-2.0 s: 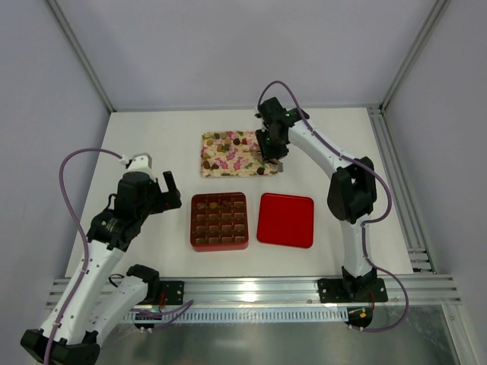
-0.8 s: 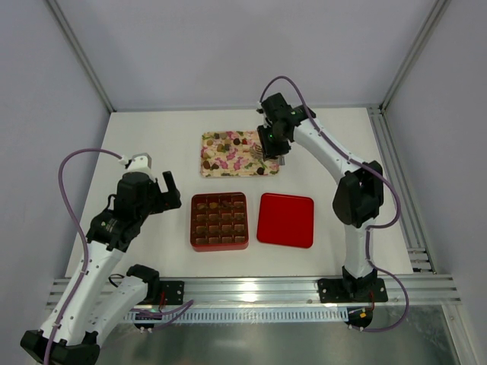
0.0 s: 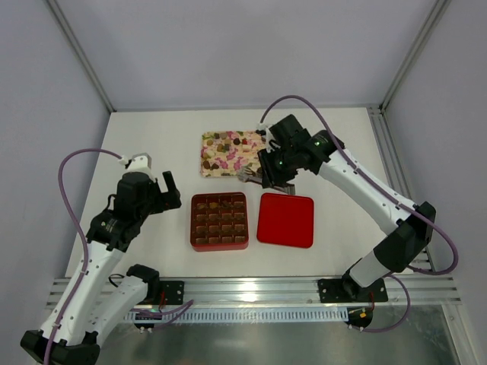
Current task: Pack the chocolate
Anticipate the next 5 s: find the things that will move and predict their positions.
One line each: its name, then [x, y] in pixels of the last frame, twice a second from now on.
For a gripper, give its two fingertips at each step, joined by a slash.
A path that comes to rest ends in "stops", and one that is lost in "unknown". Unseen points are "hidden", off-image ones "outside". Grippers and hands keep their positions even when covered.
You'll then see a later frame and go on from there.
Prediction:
metal tongs: [266, 182] [262, 198] [261, 198] [261, 170] [261, 147] [259, 149] [257, 151] [259, 153] [261, 154] [256, 158] [242, 182]
caramel chocolate: [243, 175] [239, 192] [238, 201] stops
white oval chocolate: [247, 150] [247, 150] [247, 150] [247, 150] [247, 150] [247, 150] [247, 150] [247, 150] [247, 149] [237, 151] [218, 175]
robot's right gripper: [265, 185]/[271, 182] [260, 203]/[267, 199] [259, 204]/[267, 200] [257, 182]/[267, 178] [256, 149]/[270, 146] [256, 151]/[268, 149] [254, 158]/[264, 156] [257, 161]/[264, 160] [260, 158]/[268, 157] [257, 158]/[265, 156] [242, 186]/[250, 182]

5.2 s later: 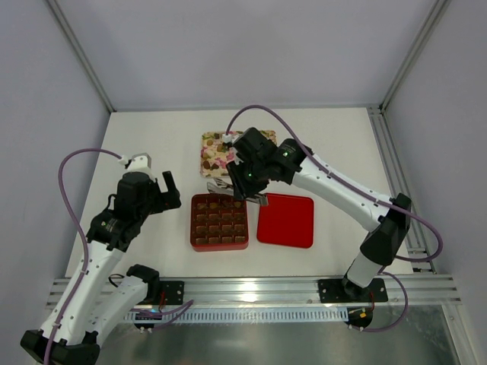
metal tongs: [237, 193] [229, 203] [220, 212] [219, 214] [225, 190] [230, 170] [231, 169] [230, 171] [232, 173] [236, 179] [237, 175]
white oval chocolate: [212, 186] [203, 197] [195, 207] [199, 216] stops
robot's right gripper: [237, 197]/[244, 193] [223, 212]/[231, 208] [219, 217]/[228, 212] [218, 218]/[228, 212] [223, 199]/[233, 193] [230, 164]/[241, 160] [230, 172]/[240, 168] [228, 175]/[238, 171] [229, 179]/[237, 175] [232, 182]/[240, 179] [233, 180]/[241, 177]

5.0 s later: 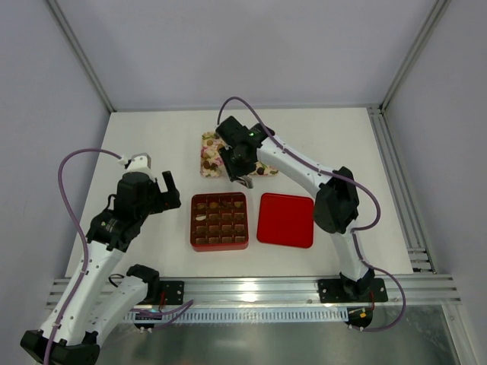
metal tongs: [237, 175] [237, 173] [237, 171] [235, 172] [238, 172] [242, 168] [245, 164] [250, 168] [247, 186] [237, 211] [239, 205]
white square chocolate: hidden hidden hidden hidden hidden [229, 162] [230, 158] [231, 160] [223, 178] [211, 206] [213, 216]
robot's right gripper: [233, 180]/[241, 177] [232, 179]/[241, 175] [231, 178]/[240, 174] [230, 178]/[239, 175] [233, 179]/[241, 176] [240, 172]/[247, 170] [242, 164]/[250, 162] [247, 167]/[255, 165] [246, 195]/[254, 192] [237, 215]/[245, 211] [235, 216]/[244, 211]

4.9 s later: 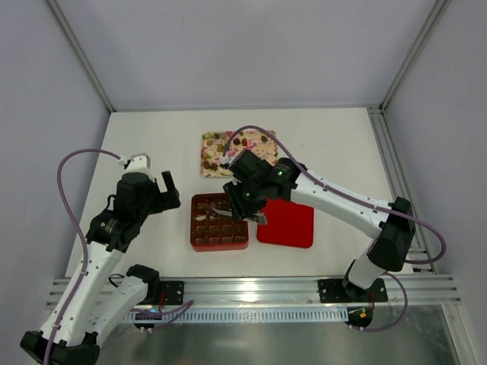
metal tongs: [237, 214] [249, 163] [247, 162] [240, 161] [234, 163] [231, 167] [232, 167] [234, 164] stops
robot's right gripper: [235, 217]/[244, 213] [247, 167]/[257, 163] [242, 167]/[252, 164] [233, 167]/[242, 162] [230, 171]/[238, 165] [229, 174]/[236, 168] [232, 173]/[237, 169] [234, 170]/[240, 167] [235, 166]/[240, 163] stops

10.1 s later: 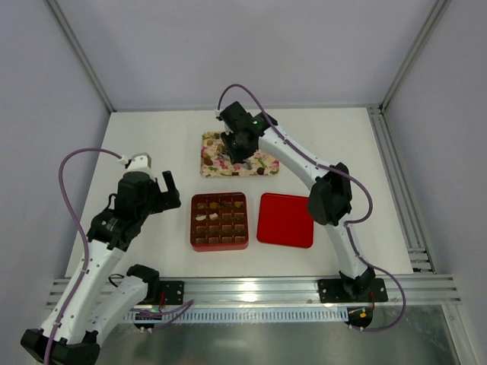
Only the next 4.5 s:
metal tongs: [235, 158] [242, 159] [256, 188] [255, 217] [251, 218] [250, 216] [258, 198] [263, 175] [269, 169] [251, 154]
dark chocolate: [222, 151] [227, 151] [231, 178] [227, 208] [226, 210] [226, 215] stops
robot's right gripper: [233, 163]/[238, 161] [238, 162]/[243, 160] [257, 191]/[262, 189] [255, 224]/[260, 221] [251, 224]/[257, 220] [248, 220]/[255, 215] [258, 200]/[268, 196] [261, 179]/[271, 176] [266, 173]/[276, 171] [248, 156]/[258, 154]

